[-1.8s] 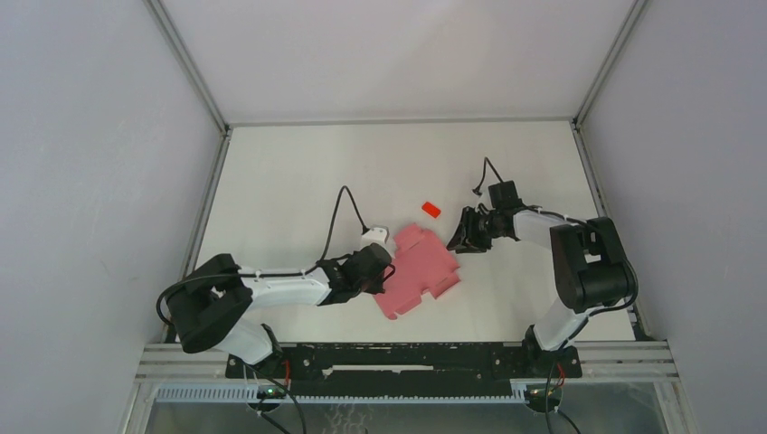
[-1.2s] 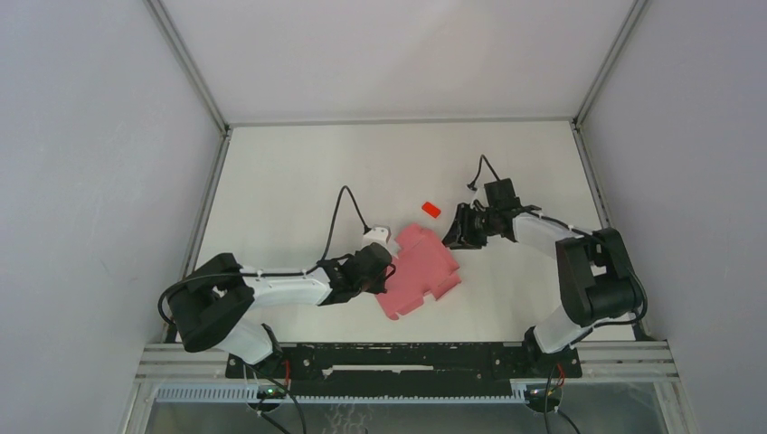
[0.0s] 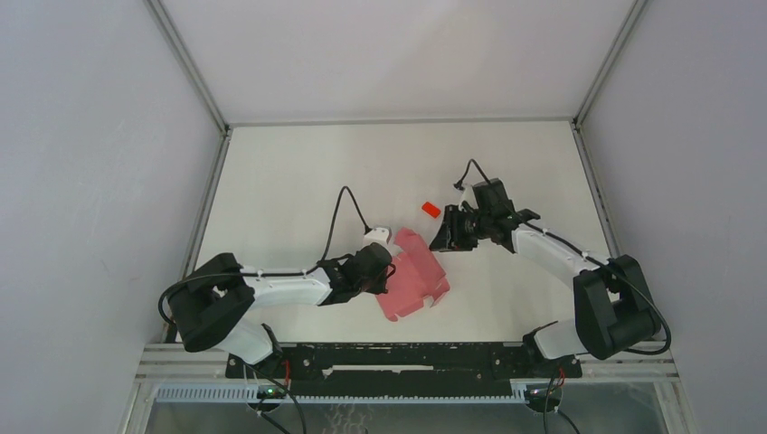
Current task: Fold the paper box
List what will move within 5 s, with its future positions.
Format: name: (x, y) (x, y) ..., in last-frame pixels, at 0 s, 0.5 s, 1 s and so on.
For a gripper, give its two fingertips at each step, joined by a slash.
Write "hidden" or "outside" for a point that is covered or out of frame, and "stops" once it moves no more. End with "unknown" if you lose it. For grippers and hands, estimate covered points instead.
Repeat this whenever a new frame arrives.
robot's right gripper: (430, 248)/(438, 248) (424, 255)/(432, 256) (419, 256)/(428, 256) (417, 259)/(426, 258) (415, 260)/(425, 260) (411, 263)/(421, 262) (408, 265)/(418, 263) (406, 268)/(415, 267) (407, 269)/(415, 268) (415, 266)/(424, 265) (424, 266)/(433, 265)

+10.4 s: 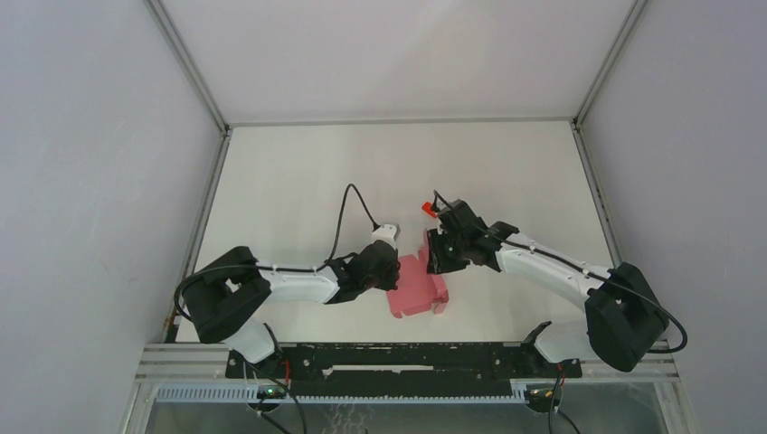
pink paper box blank: (418, 279) (419, 279) (422, 281) (422, 282) (421, 283) (425, 282) (423, 283) (426, 281) (430, 280) (434, 279) (438, 278)
robot's right gripper: (430, 270)/(438, 268) (432, 271)/(440, 269) (437, 271)/(445, 268) (439, 275)/(446, 271) (434, 274)/(444, 268) (435, 260)/(447, 254) (432, 265)/(443, 259) (437, 266)/(450, 262) (462, 257)/(470, 257) (482, 258)/(482, 258) (477, 260)/(477, 260)

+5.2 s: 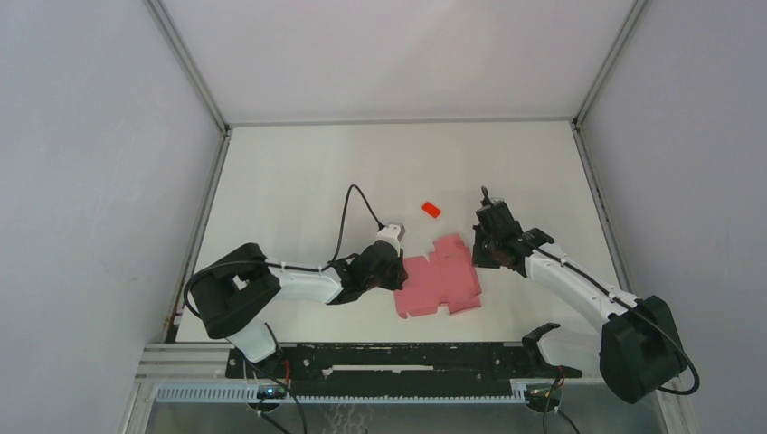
pink paper box blank: (439, 278) (436, 278) (429, 282) (427, 284) (437, 280) (428, 279) (420, 279) (419, 279) (418, 279) (415, 278) (411, 277)
robot's left gripper: (407, 276)/(407, 276) (407, 276)/(407, 276) (407, 276)/(407, 276) (407, 276)/(407, 276) (407, 276)/(407, 276) (384, 277)/(385, 278) (352, 267)/(364, 267) (343, 283)/(354, 283) (354, 285)/(365, 284) (366, 282)/(377, 281) (368, 285)/(379, 284)
robot's right gripper: (476, 261)/(476, 261) (468, 266)/(468, 266) (457, 258)/(457, 258) (455, 258)/(455, 258) (438, 248)/(438, 248) (475, 261)/(483, 260) (451, 260)/(461, 258) (434, 272)/(441, 271) (430, 277)/(436, 275) (427, 276)/(433, 275) (423, 275)/(429, 274)

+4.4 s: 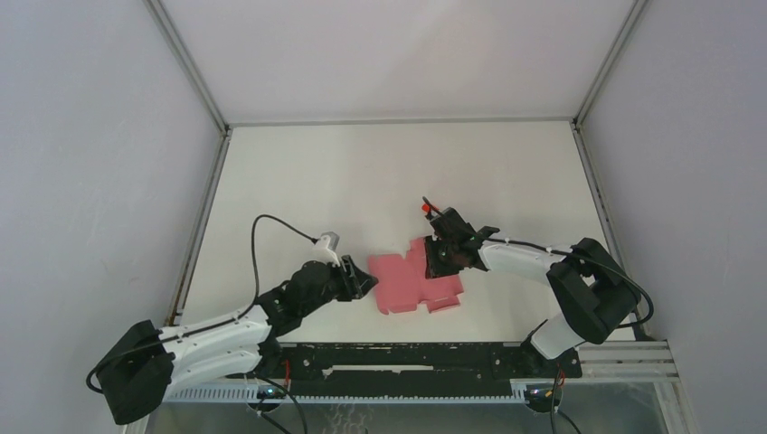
pink paper box blank: (416, 278) (412, 277) (409, 276) (407, 276) (395, 265) (379, 261) (364, 265) (365, 268) (361, 264) stops
robot's left gripper: (365, 279)/(376, 278) (367, 284)/(377, 283) (380, 275)/(386, 275) (384, 279)/(390, 278) (380, 271)/(380, 271) (360, 240)/(360, 240) (354, 251)/(354, 251) (363, 257)/(363, 257) (359, 249)/(359, 249) (360, 253)/(360, 253) (355, 258)/(355, 258)
robot's right gripper: (427, 276)/(433, 275) (424, 276)/(430, 274) (418, 276)/(424, 275) (412, 278)/(418, 277) (412, 279)/(418, 278) (432, 243)/(439, 243) (423, 243)/(429, 244) (419, 239)/(425, 241) (416, 238)/(422, 240) (410, 233)/(416, 235) (403, 227)/(408, 230)

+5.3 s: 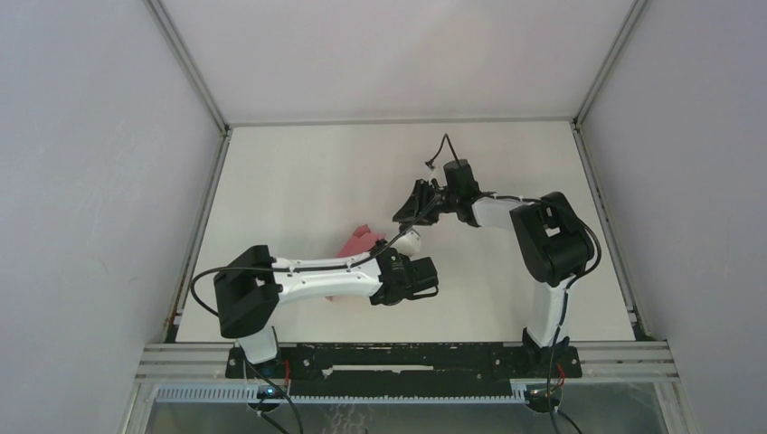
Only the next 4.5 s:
robot's right gripper: (394, 218)/(399, 221) (379, 222)/(384, 224) (374, 223)/(378, 225) (370, 227)/(374, 229) (368, 231)/(371, 232) (375, 232)/(379, 234) (371, 216)/(375, 219) (362, 227)/(366, 229) (368, 242)/(371, 244) (369, 244)/(372, 246)

